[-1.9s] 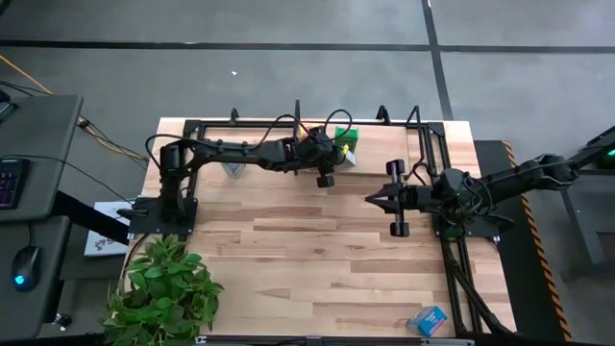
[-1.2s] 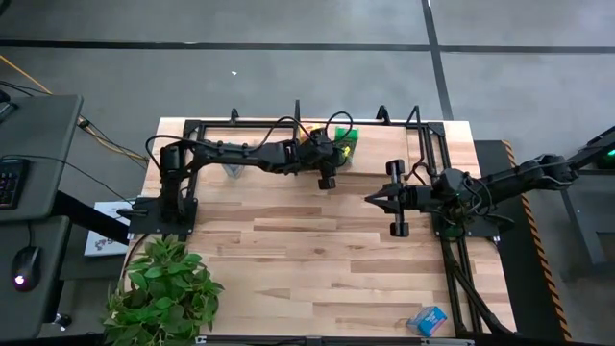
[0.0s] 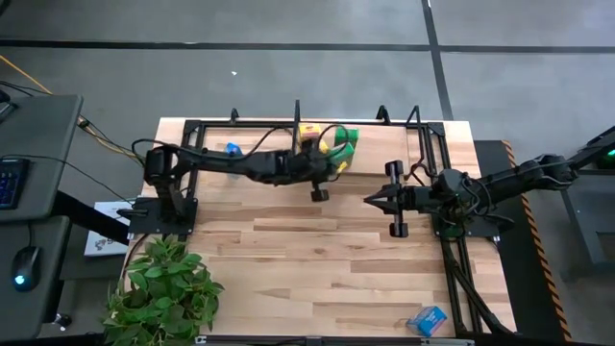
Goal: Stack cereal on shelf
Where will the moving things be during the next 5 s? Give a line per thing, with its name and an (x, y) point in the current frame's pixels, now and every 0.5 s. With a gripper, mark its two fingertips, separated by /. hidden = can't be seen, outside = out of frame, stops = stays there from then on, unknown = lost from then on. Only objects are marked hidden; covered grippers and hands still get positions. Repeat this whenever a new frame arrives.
robot's left gripper: (331, 165)/(332, 167) (327, 158)/(327, 158) (330, 157)/(330, 157) (331, 151)/(331, 151) (328, 151)/(328, 151) (306, 165)/(306, 165) (294, 167)/(294, 167) stops
robot's right gripper: (365, 200)/(365, 200) (365, 199)/(365, 199) (365, 199)/(365, 199) (365, 199)/(365, 199) (358, 181)/(358, 181) (346, 165)/(346, 165) (334, 161)/(334, 161) (335, 159)/(335, 159) (321, 157)/(321, 157) (334, 132)/(334, 132) (327, 134)/(327, 134)

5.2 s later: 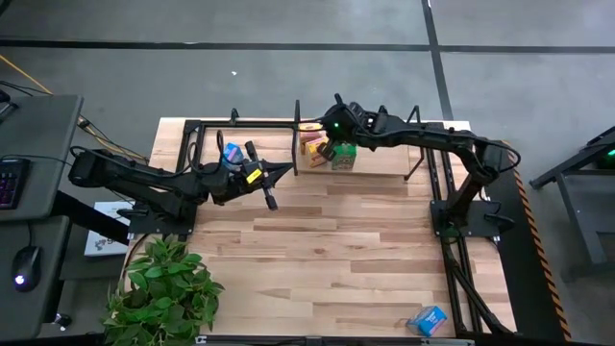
robot's left gripper: (294, 165)/(294, 165) (294, 165)/(294, 165) (294, 165)/(294, 165) (291, 165)/(291, 165) (272, 167)/(272, 167) (270, 165)/(270, 165) (259, 143)/(263, 148) (233, 136)/(249, 146) (221, 141)/(238, 147) (222, 148)/(238, 155) (226, 155)/(241, 162)
robot's right gripper: (328, 129)/(328, 129) (328, 135)/(328, 135) (325, 144)/(325, 144) (327, 138)/(327, 138) (334, 168)/(334, 168) (353, 181)/(353, 180) stops

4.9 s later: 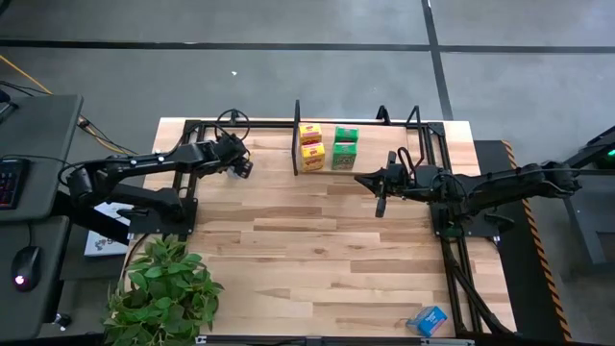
blue cereal box: (233, 161) (234, 161) (255, 171) (278, 194) (296, 212) (302, 209) (305, 207) (306, 208) (307, 209) (308, 209) (315, 206)
robot's left gripper: (225, 154)/(240, 161) (228, 156)/(241, 163) (245, 157)/(251, 162) (274, 190)/(276, 197) (296, 208)/(296, 217) (304, 204)/(304, 214) (303, 201)/(303, 210) (305, 206)/(305, 216) (306, 205)/(305, 215) (307, 205)/(307, 217) (304, 203)/(303, 220)
robot's right gripper: (354, 177)/(354, 177) (354, 177)/(354, 177) (355, 175)/(355, 175) (354, 178)/(354, 178) (340, 197)/(339, 193) (319, 210)/(320, 189) (306, 218)/(309, 195) (305, 218)/(307, 197) (305, 215)/(306, 203) (306, 215)/(306, 205) (319, 214)/(320, 204)

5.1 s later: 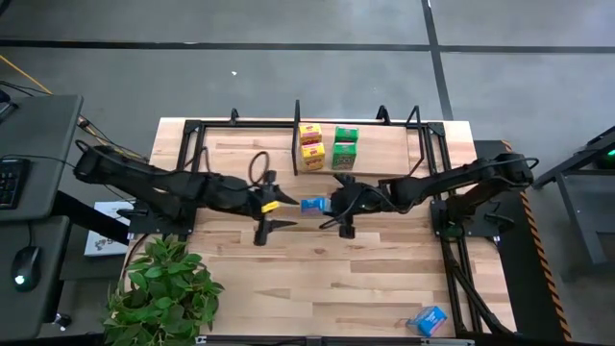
blue cereal box: (316, 206) (348, 173) (378, 141) (375, 139) (373, 139) (373, 144) stops
robot's left gripper: (300, 203)/(298, 221) (278, 189)/(277, 207) stops
robot's right gripper: (324, 214)/(324, 204) (346, 195)/(348, 186) (372, 147)/(379, 143) (370, 144)/(378, 142) (367, 145)/(375, 143) (363, 147)/(377, 143) (368, 147)/(382, 143) (366, 158)/(378, 152) (373, 163)/(377, 161) (372, 166)/(372, 166) (377, 160)/(377, 160)

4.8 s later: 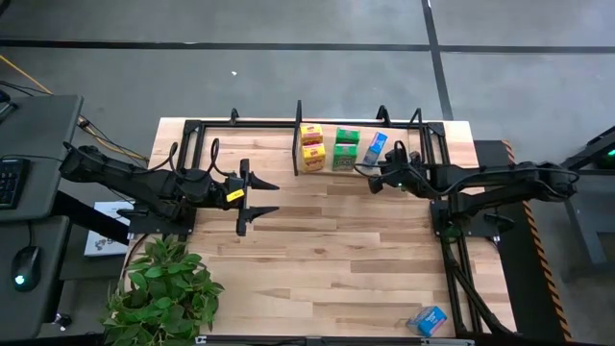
robot's right gripper: (378, 162)/(378, 162) (371, 158)/(371, 158) (371, 157)/(371, 157) (369, 159)/(369, 159) (365, 159)/(365, 159) (366, 157)/(366, 157) (366, 174)/(366, 174) (354, 234)/(354, 234) (343, 240)/(343, 236) (377, 266)/(385, 256) (421, 304)/(439, 303)

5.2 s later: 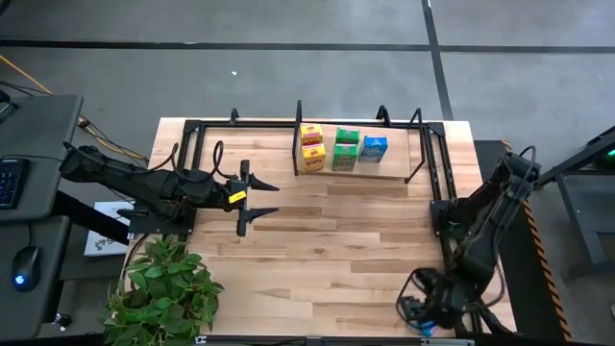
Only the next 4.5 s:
robot's right gripper: (419, 324)/(438, 322) (425, 343)/(443, 340) (407, 337)/(421, 331) (381, 319)/(388, 304) (350, 305)/(357, 287) (403, 334)/(420, 326) (427, 340)/(446, 336) (417, 335)/(437, 331) outside/(450, 344) outside/(450, 344)

